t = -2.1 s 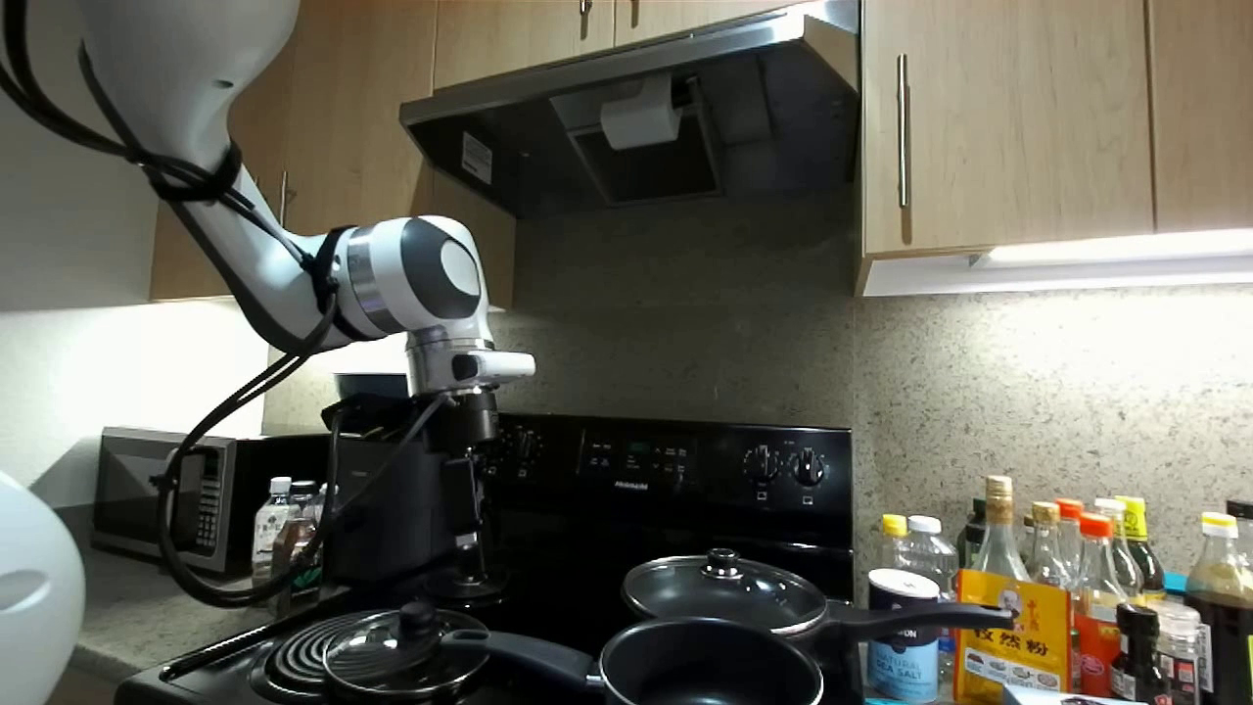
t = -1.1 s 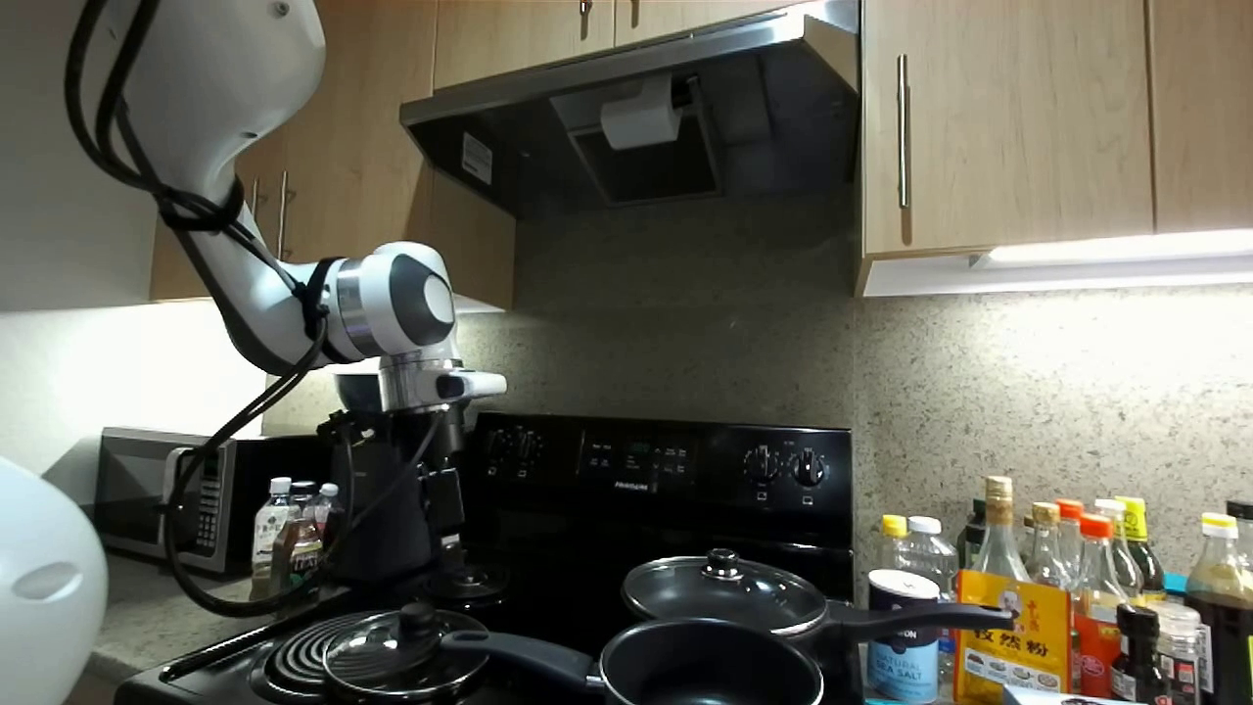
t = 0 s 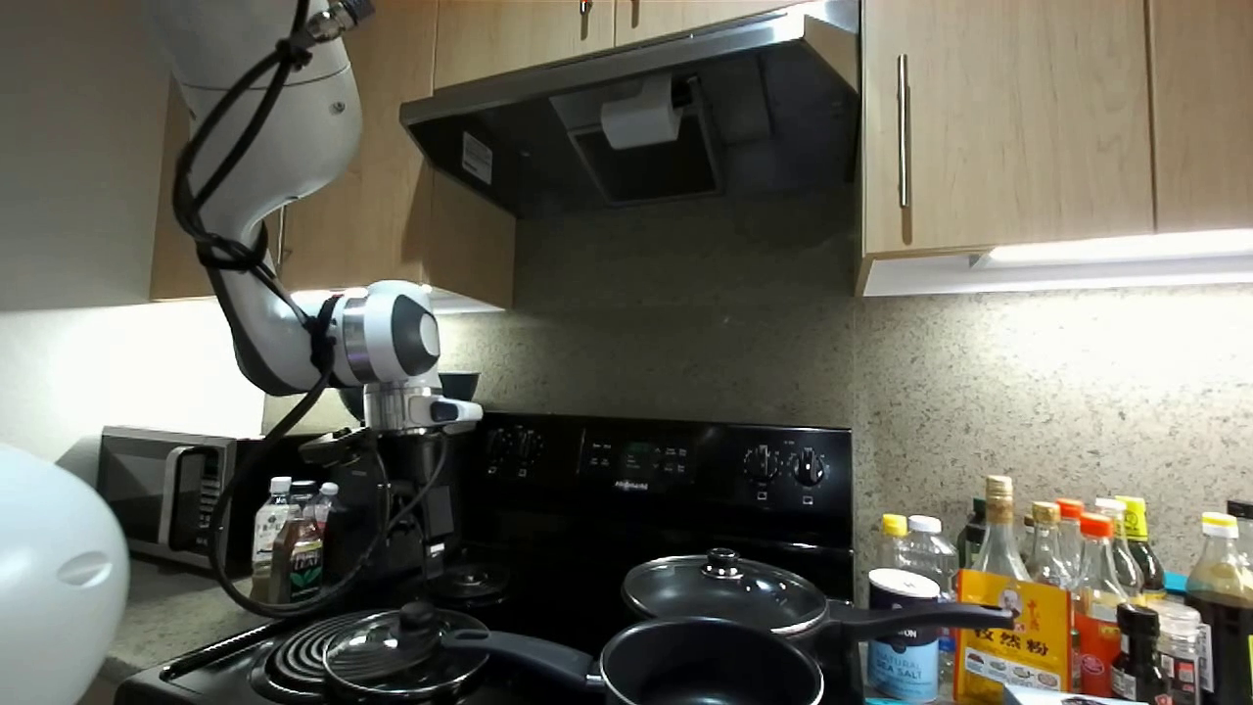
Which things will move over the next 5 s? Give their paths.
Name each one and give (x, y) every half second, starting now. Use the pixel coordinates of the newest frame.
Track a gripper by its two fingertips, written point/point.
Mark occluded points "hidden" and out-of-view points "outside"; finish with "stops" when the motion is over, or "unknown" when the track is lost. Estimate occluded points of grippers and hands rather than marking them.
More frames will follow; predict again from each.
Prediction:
gripper: (434, 577)/(403, 568) (434, 585)/(403, 576) (433, 612)/(410, 604) (433, 615)/(405, 604) (430, 617)/(400, 598) (425, 623)/(407, 608) (426, 624)/(412, 611) (431, 621)/(405, 599) (420, 621)/(396, 600) (413, 622)/(400, 610) (420, 614)/(406, 602)

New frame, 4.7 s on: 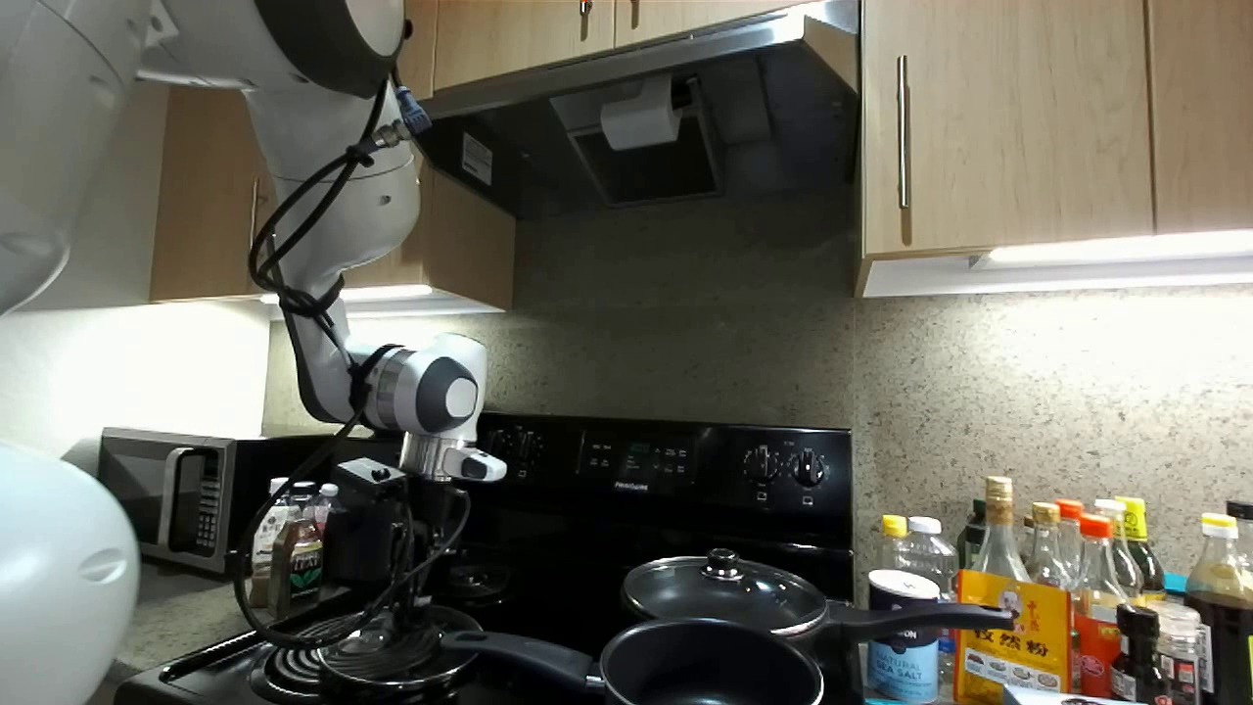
small glass lid with black knob: (399, 648) (411, 622) (422, 596) (452, 557) (491, 524) (527, 516) (562, 521) (597, 525) (597, 525) (603, 540) (607, 553)
gripper: (414, 622)/(400, 610) (435, 582)/(421, 572) (437, 565)/(424, 556) (451, 538)/(438, 529) (512, 494)/(501, 486) (514, 493)/(503, 485) (545, 496)/(536, 488) (593, 503)/(590, 491) (593, 502)/(590, 490) (599, 516)/(599, 503) (593, 534)/(605, 518)

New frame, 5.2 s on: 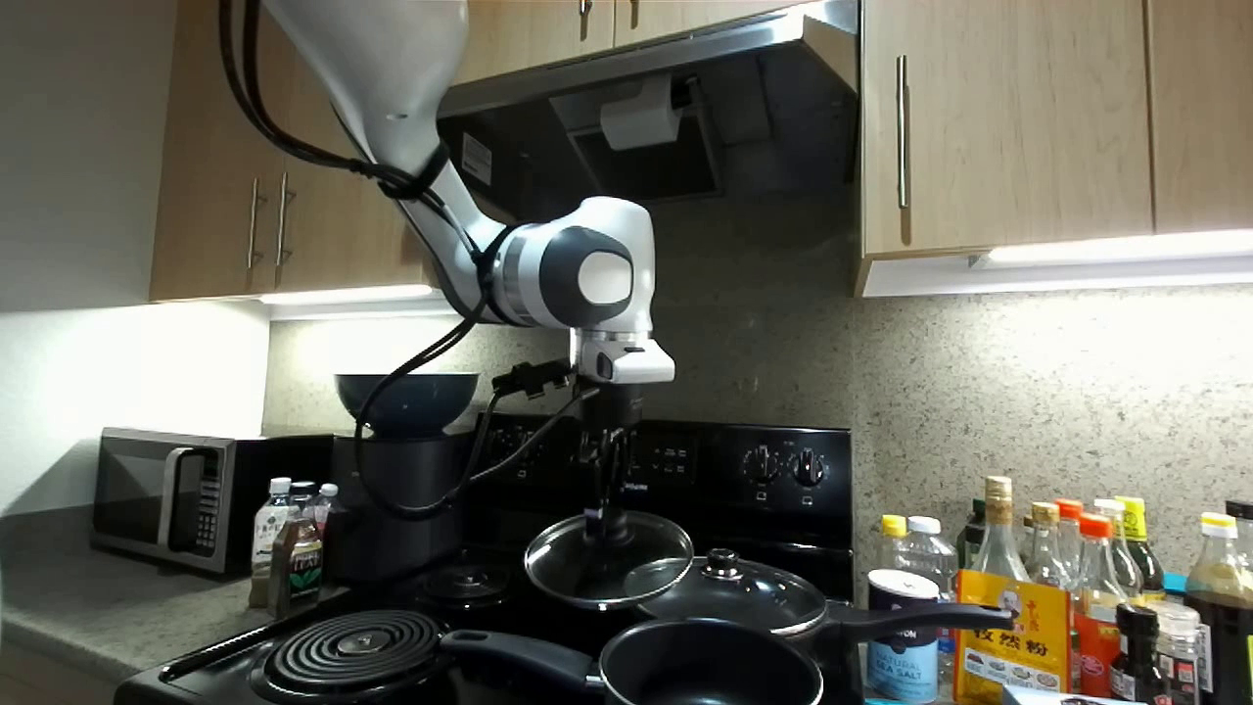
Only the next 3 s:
small glass lid with black knob: (609, 558) (627, 582) (666, 609) (694, 642) (703, 653) (708, 660) (711, 664)
gripper: (597, 535)/(611, 519) (613, 555)/(626, 539) (661, 584)/(674, 565) (675, 610)/(690, 591) (695, 627)/(711, 607) (684, 632)/(711, 601) (680, 607)/(711, 572)

